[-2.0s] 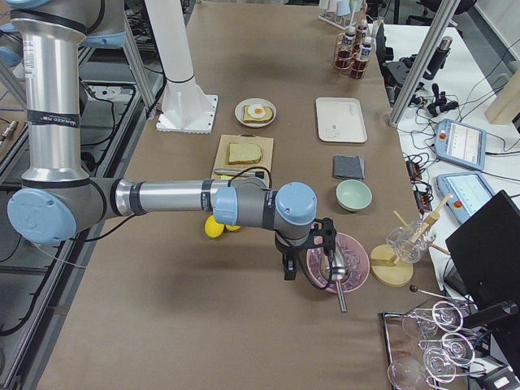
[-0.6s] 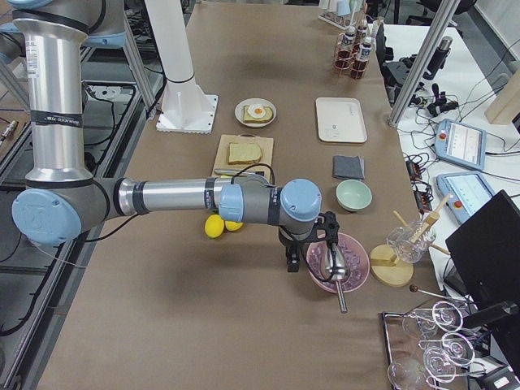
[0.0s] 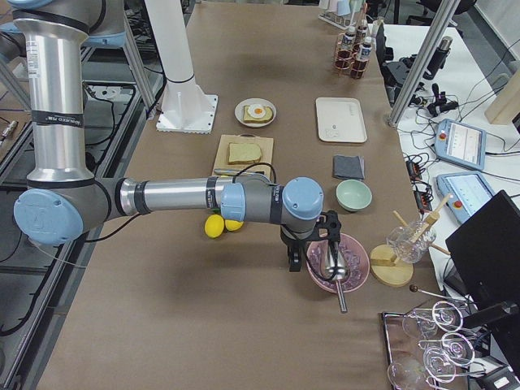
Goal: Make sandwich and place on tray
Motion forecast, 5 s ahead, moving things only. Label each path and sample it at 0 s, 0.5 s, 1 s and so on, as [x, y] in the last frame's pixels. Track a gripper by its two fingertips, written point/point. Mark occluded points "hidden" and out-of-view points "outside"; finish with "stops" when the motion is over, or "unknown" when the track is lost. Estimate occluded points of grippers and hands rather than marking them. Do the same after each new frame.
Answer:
robot's left gripper: outside outside outside outside outside outside outside outside outside/[309, 5] [307, 19]/[307, 22] [306, 23]/[306, 27]
robot's right gripper: [291, 235]/[293, 264] [291, 235]/[293, 264] [294, 233]/[295, 262] [296, 231]/[298, 260] [297, 230]/[298, 259] [300, 227]/[301, 257] [301, 226]/[303, 255] [310, 201]/[314, 229] [311, 166]/[315, 192] [303, 146]/[306, 170] [286, 144]/[289, 166]

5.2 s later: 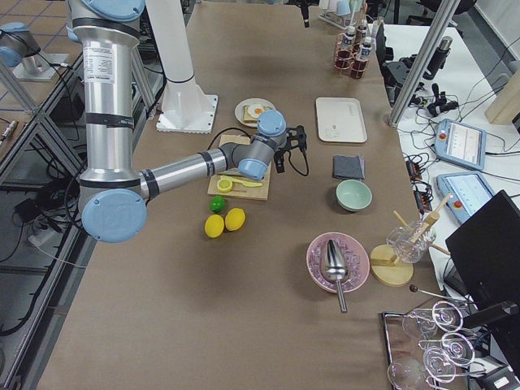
plain bread slice: hidden hidden [245, 154] [245, 154] [245, 154] [244, 153] [243, 152] [242, 150] [244, 140] [249, 125] [253, 114]
robot's right gripper: [277, 146]/[280, 168] [261, 141]/[264, 160] [251, 142]/[254, 158] [248, 148]/[250, 163] [245, 151]/[247, 163] [244, 154]/[246, 165] [244, 157]/[245, 161] [244, 148]/[244, 150] [246, 130]/[246, 132] [253, 115]/[252, 116] [255, 110]/[255, 111]

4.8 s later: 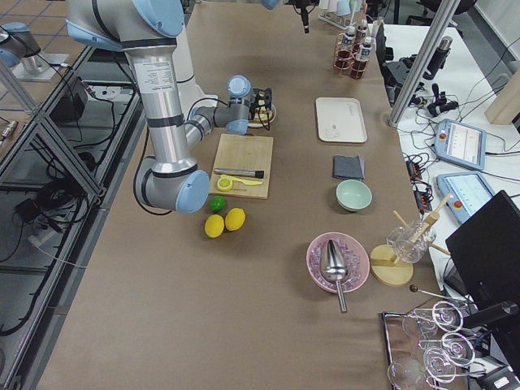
robot's left gripper: [305, 29]/[306, 33] [306, 30]/[306, 34] [306, 30]/[306, 34] [305, 30]/[306, 34] [302, 39]/[303, 42] [294, 55]/[296, 58] [280, 75]/[282, 78] [266, 90]/[267, 92] [260, 97]/[260, 99] [259, 99]/[259, 101] [255, 101]/[255, 103]
robot's right gripper: [254, 111]/[254, 112] [257, 111]/[257, 112] [258, 113]/[258, 114] [257, 106]/[257, 118] [264, 98]/[263, 116] [276, 101]/[274, 119] [284, 106]/[282, 125] [287, 111]/[285, 129] [287, 112]/[285, 130] [286, 113]/[284, 132] [285, 115]/[283, 134]

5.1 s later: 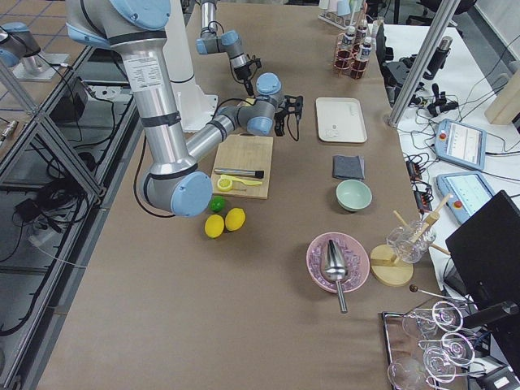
plain bread slice: [257, 110] [257, 110] [266, 99] [285, 96] [312, 99] [338, 102] [345, 105] [347, 107] [346, 109] stops
round white plate: [255, 113] [256, 112] [265, 103] [283, 101] [310, 104] [336, 107] [342, 111] [345, 114] stops
bread slice with fried egg: hidden hidden hidden hidden hidden [338, 107] [344, 111] [346, 113] [345, 115] stops
robot's left gripper: [254, 102]/[255, 103] [255, 101]/[255, 101] [260, 96]/[260, 96] [280, 88]/[280, 88] [302, 91]/[303, 91] [323, 97]/[323, 97] [330, 102]/[331, 102] [330, 103]/[330, 103] [328, 104]/[331, 104] [331, 97]/[337, 98] [328, 82]/[337, 85]
robot's right gripper: [285, 116]/[283, 134] [284, 115]/[282, 134] [284, 115]/[282, 133] [284, 117]/[282, 136] [287, 124]/[286, 143] [289, 125]/[288, 144] [290, 126]/[289, 145] [292, 128]/[292, 147] [294, 129]/[294, 147] [296, 128]/[296, 147] [300, 126]/[299, 146]

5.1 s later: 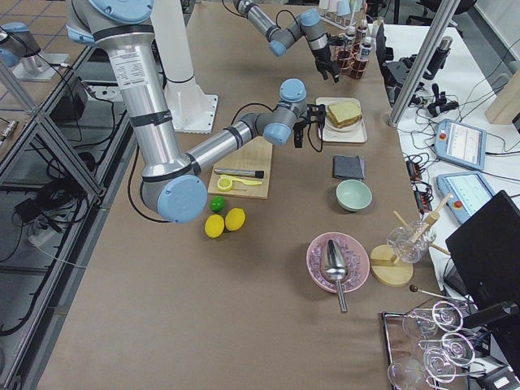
robot's left gripper: [326, 79]/[335, 82] [317, 53]/[325, 58] [322, 19]/[326, 29] outside outside outside outside outside stops
robot's right gripper: [301, 127]/[300, 146] [311, 139]/[312, 158] [323, 170]/[329, 188] [321, 211]/[329, 234] [302, 247]/[307, 276] [282, 267]/[286, 297] [276, 271]/[278, 302] stops

